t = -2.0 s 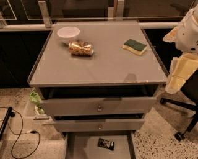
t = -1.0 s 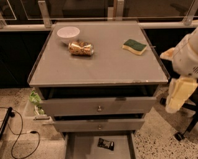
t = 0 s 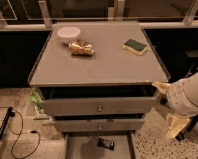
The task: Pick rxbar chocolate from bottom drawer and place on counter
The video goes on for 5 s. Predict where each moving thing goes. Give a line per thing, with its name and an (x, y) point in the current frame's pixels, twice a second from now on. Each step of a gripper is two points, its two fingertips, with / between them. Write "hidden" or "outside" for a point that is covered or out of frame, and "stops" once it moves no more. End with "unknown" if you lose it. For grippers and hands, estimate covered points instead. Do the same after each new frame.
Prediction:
robot gripper: (152, 84)/(168, 137) (152, 85)/(168, 137) (148, 94)/(161, 142) (145, 104)/(154, 148) (143, 111)/(150, 153) (140, 117)/(147, 157) (136, 120)/(142, 158) (132, 126)/(136, 158) (130, 129)/(133, 158) (128, 132)/(131, 158) (125, 134)/(126, 158)

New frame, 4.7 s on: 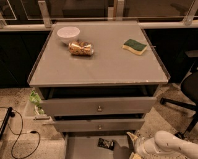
robot gripper: (127, 133)/(130, 158) (125, 134)/(124, 158) (123, 134)/(120, 158) (122, 134)/(118, 158) (120, 134)/(117, 158) (115, 133)/(114, 158) (113, 133)/(111, 158) (111, 133)/(109, 158) (110, 134)/(108, 158) (110, 134)/(107, 158) (108, 136)/(105, 156)

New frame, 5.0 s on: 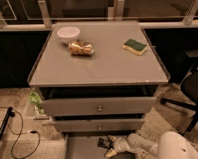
black rxbar chocolate bar: (106, 144) (105, 145) (105, 145) (105, 145) (106, 148) (107, 151) (112, 152) (118, 148) (123, 140) (129, 132) (133, 119)
robot gripper: (108, 136)/(105, 156) (107, 140)/(105, 152) (106, 142)/(105, 150) (106, 142)/(105, 150) (107, 143)/(106, 153) (108, 146)/(107, 157) (113, 146)/(112, 158) (119, 142)/(118, 155) (123, 135)/(123, 147) (128, 127)/(127, 139) (132, 114)/(132, 127)

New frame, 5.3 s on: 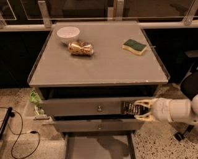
black rxbar chocolate bar: (136, 109) (139, 103) (143, 94) (141, 90) (134, 78) (125, 65) (115, 59) (112, 58) (111, 59) (113, 61) (115, 62)
robot gripper: (134, 103)/(135, 117) (138, 97)/(139, 111) (141, 87)/(143, 103) (139, 83)/(141, 99) (132, 71)/(135, 86) (123, 58)/(127, 73) (114, 52)/(118, 66) (111, 52)/(114, 65) (111, 53)/(113, 66) (113, 55)/(114, 67) (115, 56)/(115, 67)

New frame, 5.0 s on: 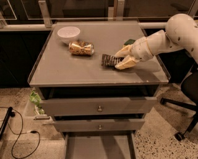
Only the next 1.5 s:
robot gripper: (115, 56)/(115, 67) (115, 56)/(115, 67) (117, 50)/(119, 73) (119, 43)/(122, 78)

